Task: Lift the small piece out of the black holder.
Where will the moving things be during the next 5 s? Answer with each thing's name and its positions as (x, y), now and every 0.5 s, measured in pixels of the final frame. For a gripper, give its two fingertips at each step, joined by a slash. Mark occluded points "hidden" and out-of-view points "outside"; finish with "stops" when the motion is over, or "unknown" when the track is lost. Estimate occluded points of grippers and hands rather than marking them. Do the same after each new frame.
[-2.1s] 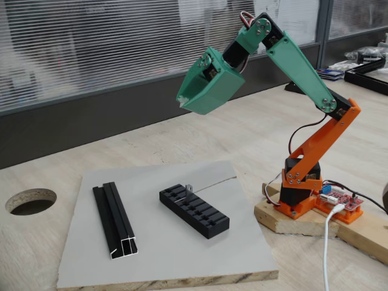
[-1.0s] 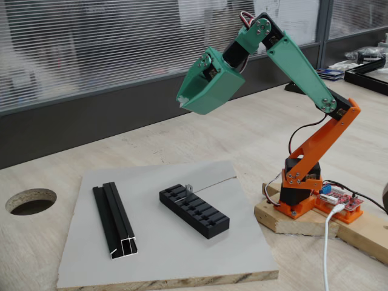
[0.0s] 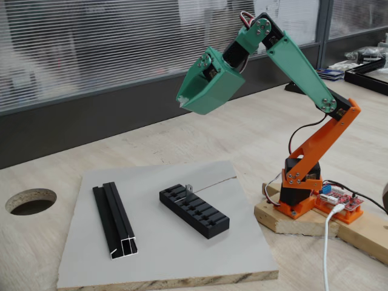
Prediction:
gripper: (196, 121)/(191, 119) (196, 122)/(191, 120) (191, 134)/(185, 133) (191, 135)/(185, 134) (188, 148)/(182, 147) (191, 148)/(185, 147) (199, 158)/(193, 158) (204, 164)/(198, 164) (206, 166)/(200, 166) (210, 177)/(196, 180) (218, 183)/(191, 191)

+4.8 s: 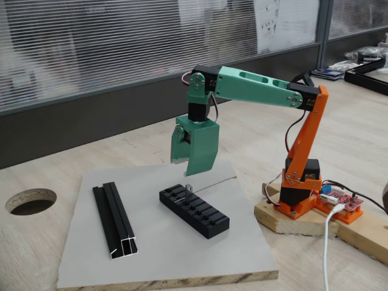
gripper: (210, 176)/(184, 182) (221, 185)/(195, 194) (222, 182)/(197, 192) (225, 187)/(200, 198) (227, 190)/(203, 203) (228, 192)/(204, 206) (221, 195)/(197, 207) (219, 191)/(194, 201) stops

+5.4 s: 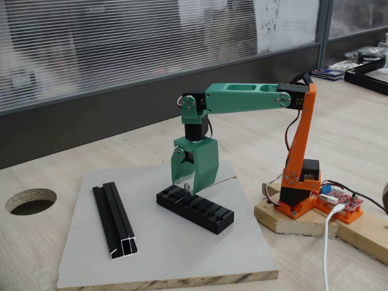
small metal L-bracket: (185, 193) (185, 193) (185, 193) (185, 193) (185, 193) (185, 193) (185, 194) (187, 195) (185, 189) (182, 172) (181, 150)
gripper: (218, 190)/(195, 202) (214, 192)/(192, 203) (214, 192)/(193, 204) (217, 187)/(195, 198) (217, 187)/(194, 198) (215, 190)/(193, 201) (215, 190)/(199, 199) (214, 189)/(211, 191) (209, 185)/(206, 186) (198, 165)/(194, 166) (197, 146)/(194, 147)

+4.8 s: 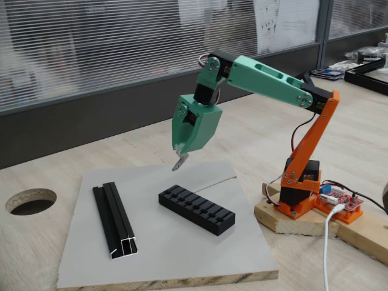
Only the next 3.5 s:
small metal L-bracket: (181, 160) (182, 140) (184, 121) (184, 99) (184, 96) stops
gripper: (197, 156)/(193, 156) (198, 139)/(195, 139) (199, 120)/(196, 119) (197, 101)/(194, 100) stops

